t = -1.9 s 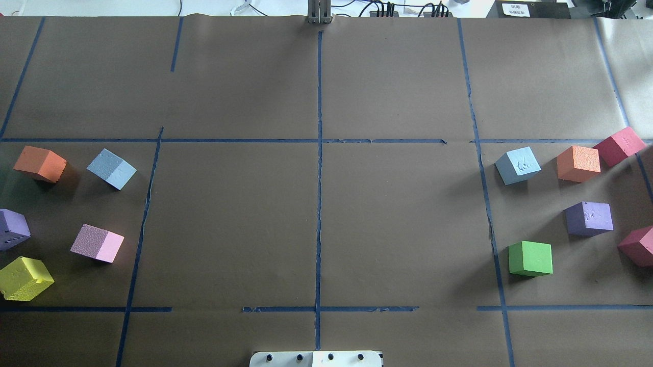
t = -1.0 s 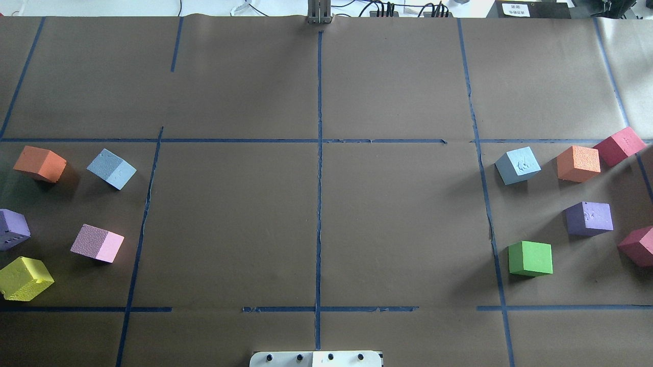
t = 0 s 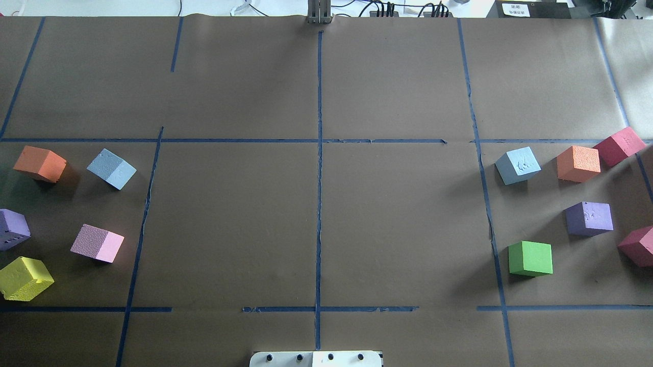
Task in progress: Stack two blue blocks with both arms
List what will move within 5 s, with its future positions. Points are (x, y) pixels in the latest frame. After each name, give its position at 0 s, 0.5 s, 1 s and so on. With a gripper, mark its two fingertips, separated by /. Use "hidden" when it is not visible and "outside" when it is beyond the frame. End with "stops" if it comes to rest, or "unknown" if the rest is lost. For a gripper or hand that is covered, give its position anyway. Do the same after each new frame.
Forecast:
light blue block: (518, 165) (518, 165) (518, 165) (518, 165) (518, 165) (518, 165) (518, 165) (518, 165) (518, 164) (502, 156) (451, 147)
robot's right gripper: outside outside (603, 132)/(640, 129) (528, 147)/(566, 144) (504, 160)/(539, 152) (506, 165)/(539, 154) (501, 164)/(534, 154) (503, 168)/(535, 158) (504, 169)/(527, 162) (500, 159)/(520, 154) (439, 145)/(462, 142)

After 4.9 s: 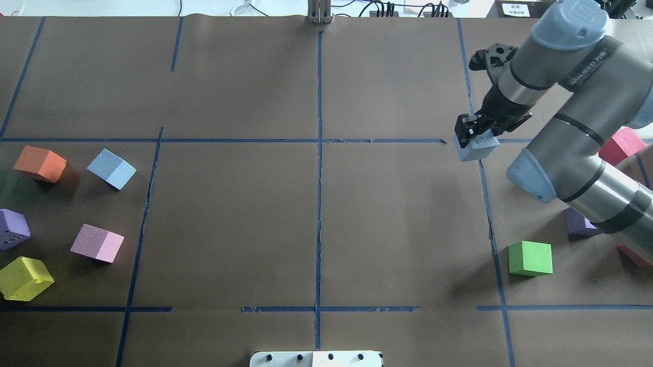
light blue block: (476, 144) (388, 156) (332, 169) (321, 177) stops
robot's left gripper: outside outside outside outside outside outside outside outside (28, 136)/(60, 154) (70, 149)/(99, 165) (87, 153)/(115, 169)
robot's right gripper: (464, 145)/(486, 141) (367, 153)/(390, 152) (319, 167)/(342, 168) (311, 174)/(333, 175) (310, 176)/(333, 178) (305, 178)/(337, 180) (299, 172)/(336, 174) (308, 148)/(348, 152) (370, 128)/(415, 130) (429, 116)/(476, 116) (453, 106)/(501, 105)

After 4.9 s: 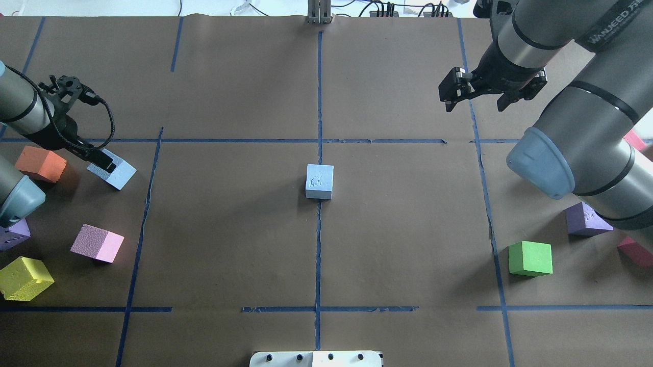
light blue block: (111, 168) (111, 168) (111, 168) (111, 168) (113, 167) (131, 156) (161, 147) (253, 156) (303, 166) (318, 170) (320, 171)
robot's left gripper: (85, 154)/(112, 169) (90, 154)/(117, 169) (101, 162)/(128, 176) (100, 165)/(128, 180) (99, 163)/(123, 176) (108, 160)/(126, 168) (147, 143)/(169, 148) (247, 156)/(272, 157) (290, 168)/(315, 169) (309, 171)/(332, 172) (310, 171)/(332, 172)
robot's right gripper: (449, 108)/(496, 107) (462, 103)/(509, 102) (476, 105)/(523, 102) (489, 102)/(537, 98) (493, 100)/(541, 96) (516, 95)/(564, 89) (596, 93)/(640, 80) outside outside outside outside

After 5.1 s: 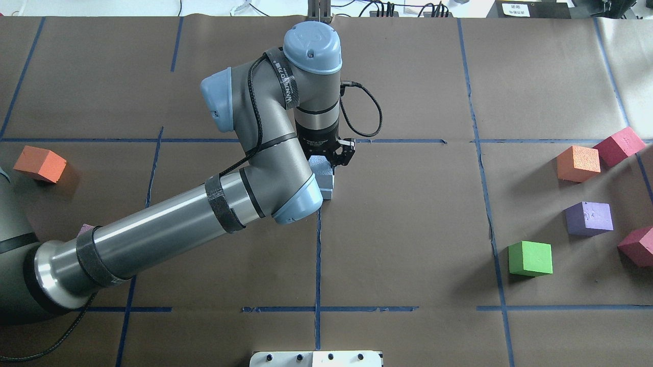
robot's left gripper: (309, 171)/(332, 172) (309, 170)/(331, 171) (308, 168)/(330, 169) (302, 166)/(336, 168) (298, 160)/(339, 162) (273, 143)/(317, 144) (184, 135)/(229, 138) (68, 122)/(115, 128) outside outside outside

